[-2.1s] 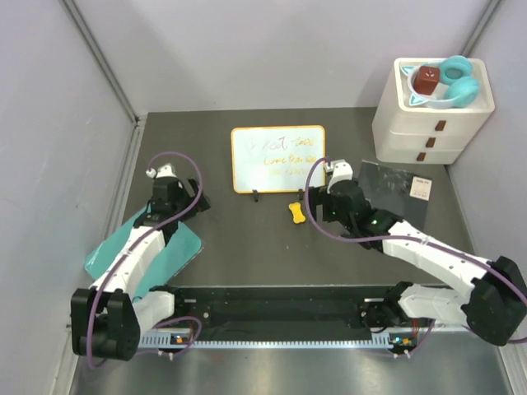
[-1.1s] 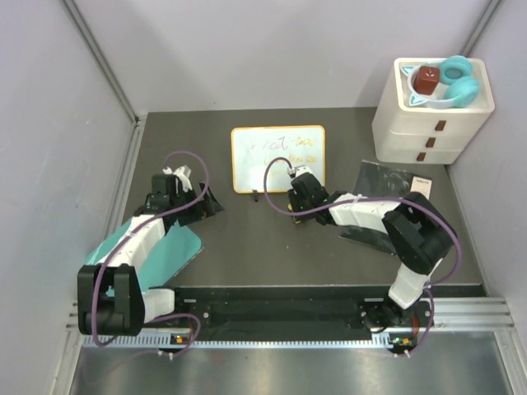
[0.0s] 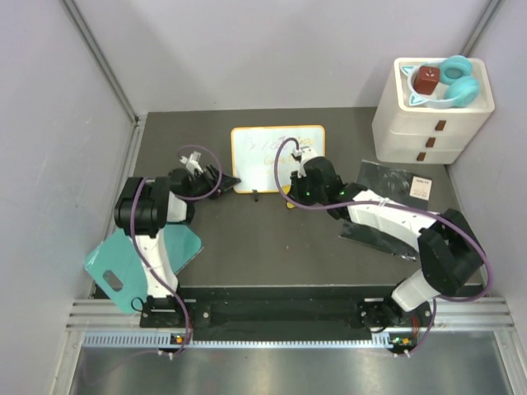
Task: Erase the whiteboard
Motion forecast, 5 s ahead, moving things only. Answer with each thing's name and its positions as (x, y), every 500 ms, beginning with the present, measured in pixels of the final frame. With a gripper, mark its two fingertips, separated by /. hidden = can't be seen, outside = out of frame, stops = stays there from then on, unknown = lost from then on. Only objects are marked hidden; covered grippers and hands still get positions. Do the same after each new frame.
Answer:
yellow bone-shaped eraser: (289, 197) (286, 193) (289, 190) (297, 181) (296, 180) (293, 176) (292, 170) (286, 163) (273, 159) (258, 166) (285, 150)
robot's left gripper: (232, 184)/(238, 179) (238, 178)/(240, 175) (244, 180)/(245, 179) (243, 185)/(243, 185) (243, 187)/(244, 186) (247, 186)/(248, 186) (252, 191)/(252, 191) (254, 197)/(254, 197) stops
robot's right gripper: (290, 195)/(291, 195) (287, 191)/(288, 190) (289, 191)/(291, 190) (303, 178)/(305, 178) (298, 177)/(300, 177) (295, 174)/(297, 174) (296, 172)/(298, 172) (287, 161)/(288, 161) (273, 159)/(274, 159) (260, 166)/(261, 165) (286, 151)/(288, 151)

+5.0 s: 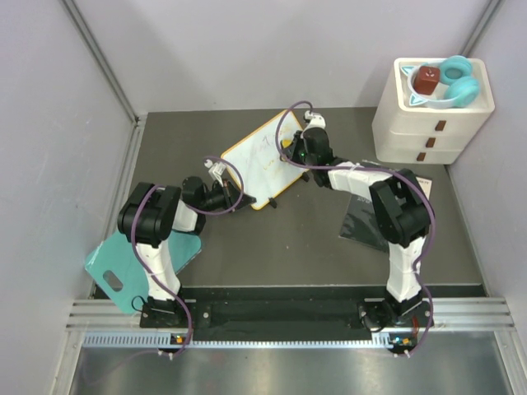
yellow bone-shaped eraser: (287, 149) (269, 161) (257, 175) (277, 170) (290, 154) (295, 151) (299, 151) (266, 167) (264, 179) (287, 180) (286, 175)
robot's right gripper: (286, 151)/(288, 151) (259, 162)/(261, 162) (261, 177)/(263, 177) (277, 171)/(278, 171) (293, 154)/(294, 154) (301, 150)/(302, 151) (300, 151)/(302, 152) (257, 163)/(258, 164) (257, 183)/(259, 184) (289, 179)/(290, 180) (287, 177)/(288, 177)

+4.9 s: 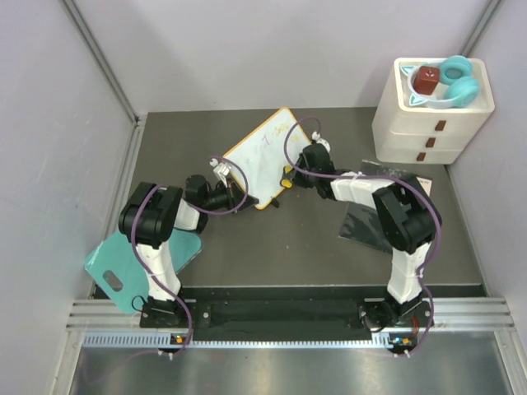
yellow bone-shaped eraser: (287, 177) (285, 171) (284, 158) (269, 158) (245, 151) (278, 137) (277, 138) (247, 153) (285, 141) (297, 139) (293, 150)
robot's right gripper: (287, 177)/(289, 177) (285, 170)/(286, 171) (284, 158)/(286, 158) (268, 159)/(269, 159) (240, 155)/(241, 155) (277, 138)/(278, 138) (276, 139)/(278, 139) (244, 156)/(246, 156) (286, 142)/(287, 142) (297, 142)/(298, 142) (291, 151)/(293, 152)

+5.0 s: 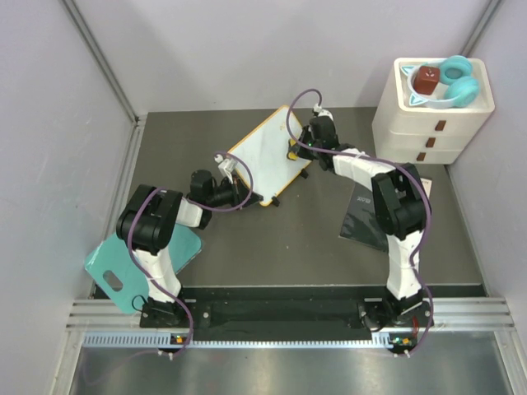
yellow bone-shaped eraser: (293, 150) (279, 158) (267, 171) (290, 166) (299, 158) (297, 131) (279, 119) (283, 122) (298, 136) (303, 139) (310, 146)
robot's right gripper: (291, 151)/(293, 152) (273, 163)/(275, 163) (265, 174)/(266, 175) (293, 167)/(294, 167) (300, 161)/(302, 162) (297, 133)/(298, 133) (277, 120)/(278, 120) (283, 123)/(284, 123) (299, 138)/(300, 138) (302, 140)/(304, 141) (309, 148)/(310, 149)

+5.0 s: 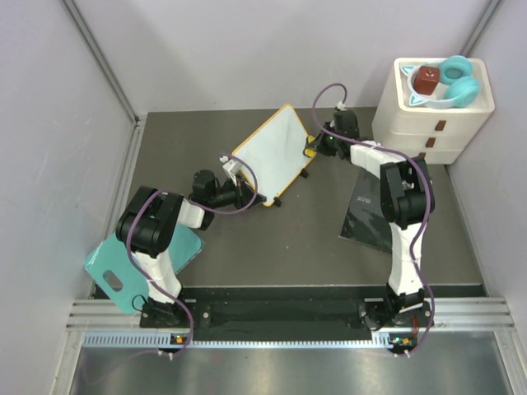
yellow-framed whiteboard: (274, 155) (281, 159) (281, 160) (277, 163) (276, 164) (273, 162) (273, 162) (273, 162) (270, 163) (265, 165) (263, 166)
yellow bone-shaped eraser: (310, 146) (314, 167) (323, 179) (321, 214) (318, 225) stops
robot's left gripper: (265, 199)/(265, 199) (265, 202)/(266, 203) (265, 204)/(266, 204) (262, 208)/(263, 209) (262, 214)/(264, 216) (263, 227)/(265, 229) (264, 241)/(264, 241) (265, 243)/(265, 243) (256, 235)/(256, 235) (249, 225)/(249, 225) (243, 215)/(243, 215)
robot's right gripper: (309, 148)/(311, 149) (314, 168)/(316, 168) (323, 175)/(325, 176) (321, 215)/(323, 215) (312, 221)/(323, 224) (314, 217)/(328, 220) (320, 176)/(321, 176) (309, 171)/(310, 171) (302, 188)/(303, 188) (289, 201)/(289, 201) (294, 210)/(294, 210)

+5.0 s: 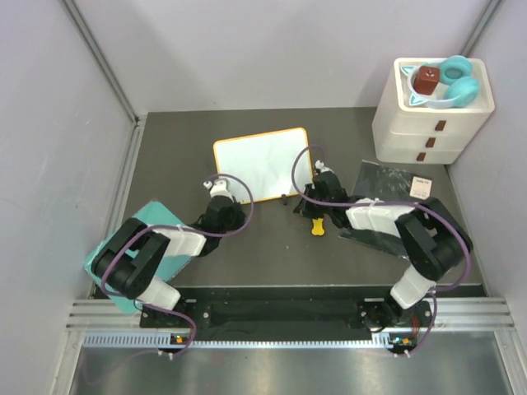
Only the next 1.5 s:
robot's left gripper: (243, 214)/(243, 214) (252, 207)/(252, 207) (250, 209)/(255, 209) (220, 207)/(246, 208)
robot's right gripper: (295, 210)/(295, 210) (303, 203)/(304, 203) (317, 207)/(319, 208) (327, 206)/(356, 209)

